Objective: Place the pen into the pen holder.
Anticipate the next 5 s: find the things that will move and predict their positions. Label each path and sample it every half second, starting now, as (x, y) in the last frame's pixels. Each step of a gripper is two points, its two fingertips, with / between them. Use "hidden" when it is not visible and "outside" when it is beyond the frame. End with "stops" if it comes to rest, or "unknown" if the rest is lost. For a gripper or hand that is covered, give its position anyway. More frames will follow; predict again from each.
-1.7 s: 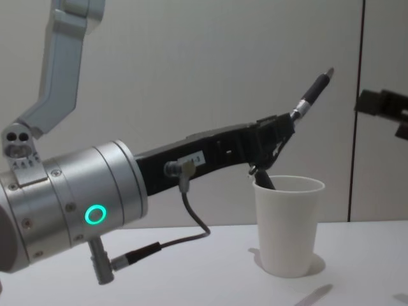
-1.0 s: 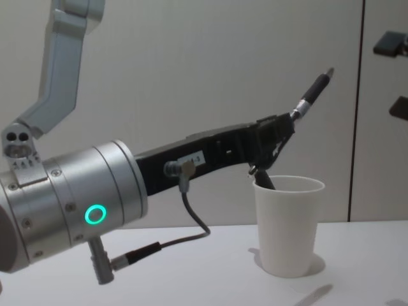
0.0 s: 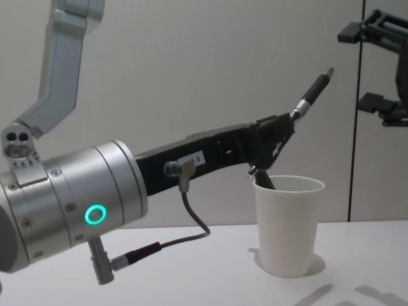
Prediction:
black ballpoint pen: (291, 121) (291, 121) (291, 121) (291, 121) (291, 121) (291, 121) (291, 121) (291, 121) (287, 120) (286, 120) (284, 118)
left gripper: (289, 124)/(283, 121) (289, 124)/(283, 121) (289, 124)/(283, 121) (289, 124)/(283, 121) (289, 124)/(283, 121) (289, 124)/(283, 121) (289, 124)/(283, 121) (289, 124)/(283, 121) (289, 124)/(283, 121) (289, 124)/(283, 121) (299, 123)/(271, 123)
right gripper: (342, 35)/(361, 104) (327, 41)/(348, 108) (311, 46)/(334, 112) (297, 50)/(320, 114) (290, 59)/(315, 121) (284, 61)/(308, 122) (278, 54)/(300, 114) (276, 58)/(295, 107) (282, 72)/(291, 94) (285, 76)/(290, 91) (284, 76)/(290, 90)

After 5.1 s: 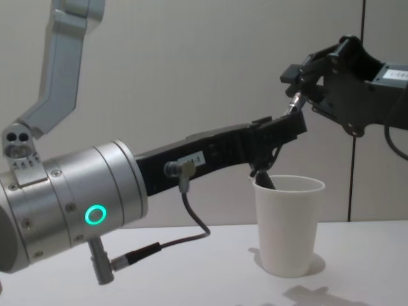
black ballpoint pen: (283, 118) (283, 118) (288, 113) (316, 106) (346, 96) (349, 88) (335, 89) (305, 116) (285, 150) (283, 174) (289, 193)
left gripper: (302, 122)/(268, 124) (316, 120)/(256, 126) stops
right gripper: (284, 76)/(289, 90) (284, 76)/(289, 90) (290, 71)/(295, 86) (317, 64)/(322, 79) (341, 54)/(347, 66) (339, 48)/(347, 54) (320, 53)/(329, 55) (287, 84)/(297, 84) (262, 111)/(279, 107) (260, 116)/(286, 109) (270, 110)/(304, 102)

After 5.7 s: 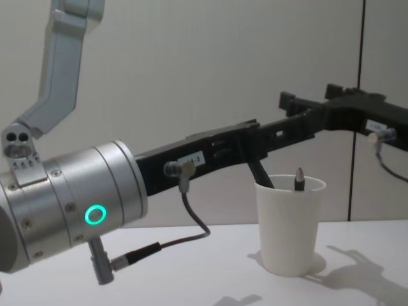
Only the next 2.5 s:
left gripper: (318, 119)/(253, 127) (301, 132)/(237, 134) (284, 145)/(221, 141) (257, 153)/(195, 142) (223, 156)/(163, 138) (203, 159)/(143, 136)
right gripper: (283, 101)/(330, 92) (297, 112)/(346, 103) (312, 122)/(363, 114) (327, 138)/(380, 130) (343, 157)/(398, 149) (352, 169)/(407, 161)

